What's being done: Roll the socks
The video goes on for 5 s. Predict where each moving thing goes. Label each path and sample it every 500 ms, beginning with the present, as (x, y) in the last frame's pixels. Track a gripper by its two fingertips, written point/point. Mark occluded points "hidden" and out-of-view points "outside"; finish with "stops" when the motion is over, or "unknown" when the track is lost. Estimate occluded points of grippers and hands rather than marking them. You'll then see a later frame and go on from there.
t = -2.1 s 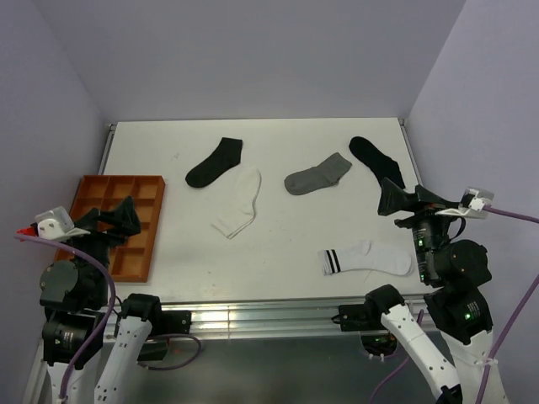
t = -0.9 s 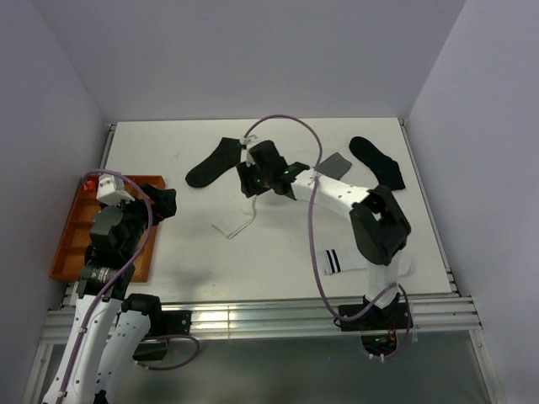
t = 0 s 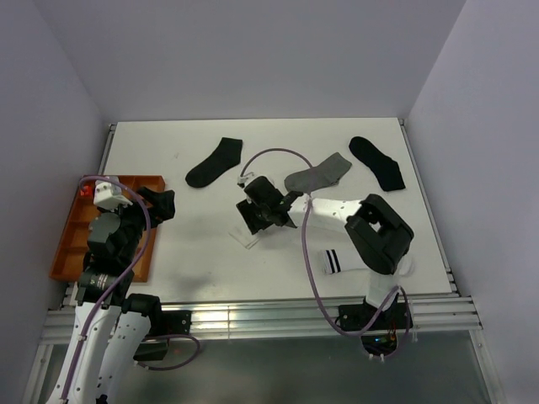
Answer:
robot's left gripper: (145, 200)/(171, 190) (144, 200)/(169, 191) (144, 201)/(170, 191) (145, 201)/(171, 191) (164, 207)/(185, 194) (195, 231)/(210, 216) (212, 239)/(224, 224) (217, 235)/(225, 224) (221, 232)/(223, 230) stops
robot's right gripper: (249, 227)/(263, 219) (236, 237)/(245, 228) (241, 247)/(248, 239) (242, 240)/(242, 239) (237, 239)/(237, 239) (236, 240)/(236, 240) (232, 239)/(232, 239) (233, 240)/(233, 240) (232, 241)/(233, 241) (229, 245)/(241, 237) (225, 250)/(234, 238)

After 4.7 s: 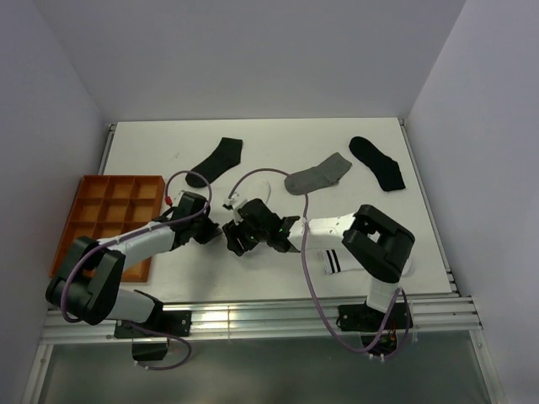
robot's right gripper: (228, 247)/(239, 237) (222, 252)/(230, 241) (227, 252)/(231, 247) (223, 247)/(230, 237) (224, 254)/(230, 246) (226, 248)/(232, 241) (227, 248)/(233, 241) (223, 250)/(228, 243) (227, 245)/(227, 245) (233, 243)/(233, 243) (234, 244)/(234, 244)

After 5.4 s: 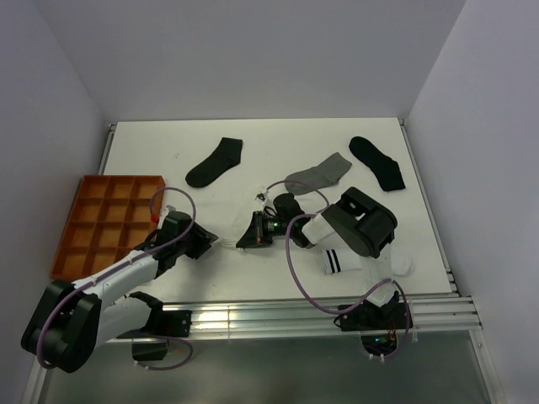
plain white sock: (246, 216) (246, 216) (247, 216) (249, 216) (252, 215) (254, 214) (256, 213) stops
robot's left gripper: (210, 244)/(216, 236) (219, 248)/(222, 245) (223, 243)/(226, 239) (221, 242)/(225, 237) (223, 238)/(228, 232) (229, 233)/(232, 229) (234, 230)/(236, 228) stops
robot's right gripper: (237, 245)/(237, 245) (237, 244)/(237, 244) (237, 243)/(237, 243) (237, 244)/(237, 244) (238, 243)/(238, 243) (239, 243)/(239, 243) (242, 239)/(248, 240) (236, 233)/(245, 230) (248, 235)/(248, 235) (245, 235)/(251, 233) (241, 237)/(248, 234)

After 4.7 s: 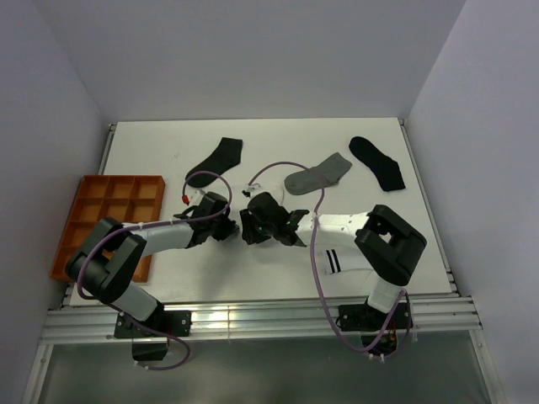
robot's right gripper: (243, 237)/(250, 234) (244, 238)/(248, 236) (246, 236)/(246, 236) (246, 237)/(246, 237) (246, 237)/(246, 237) (248, 238)/(250, 237) (243, 241)/(249, 237) (236, 250)/(241, 245) (238, 246)/(244, 241) (240, 241)/(243, 238) (240, 239)/(240, 239)

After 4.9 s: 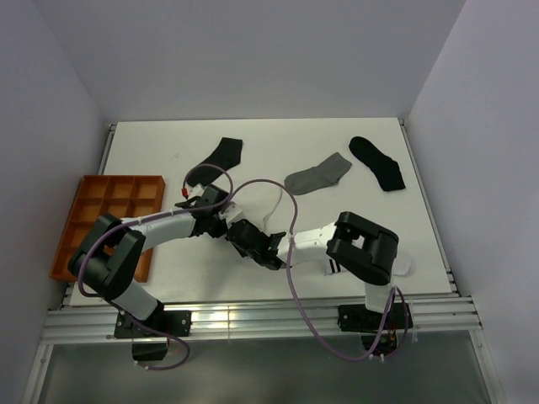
robot's left gripper: (228, 230)/(230, 228) (217, 237)/(229, 222) (216, 242)/(230, 224) (229, 238)/(239, 226) (236, 232)/(238, 230) (238, 230)/(238, 230) (237, 231)/(238, 230) (237, 231)/(238, 230) (234, 230)/(235, 230) (221, 234)/(227, 230) (210, 243)/(225, 228)
robot's right gripper: (240, 239)/(240, 239) (241, 238)/(241, 238) (246, 240)/(246, 240) (248, 238)/(248, 238) (250, 237)/(250, 237) (251, 234)/(258, 232) (245, 243)/(253, 236) (242, 242)/(249, 236) (244, 239)/(244, 239) (238, 240)/(238, 240) (245, 239)/(245, 239)

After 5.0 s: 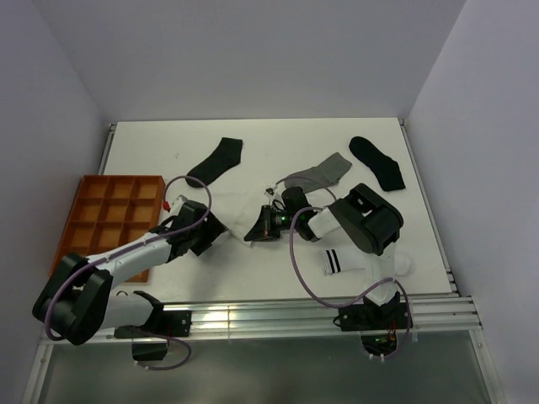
robot's left gripper: (210, 243)/(226, 228) (224, 236)/(234, 226) (232, 230)/(239, 224) (239, 226)/(241, 224) (239, 226)/(241, 225) (237, 228)/(242, 224) (217, 238)/(230, 226) (217, 240)/(228, 228) (228, 233)/(232, 228) stops
robot's right gripper: (246, 239)/(246, 239) (248, 238)/(248, 238) (249, 237)/(249, 237) (250, 232)/(256, 232) (243, 235)/(251, 229) (250, 236)/(251, 235) (240, 242)/(240, 242) (238, 241)/(238, 241) (237, 241)/(243, 240) (236, 240)/(244, 234) (235, 237)/(243, 231)

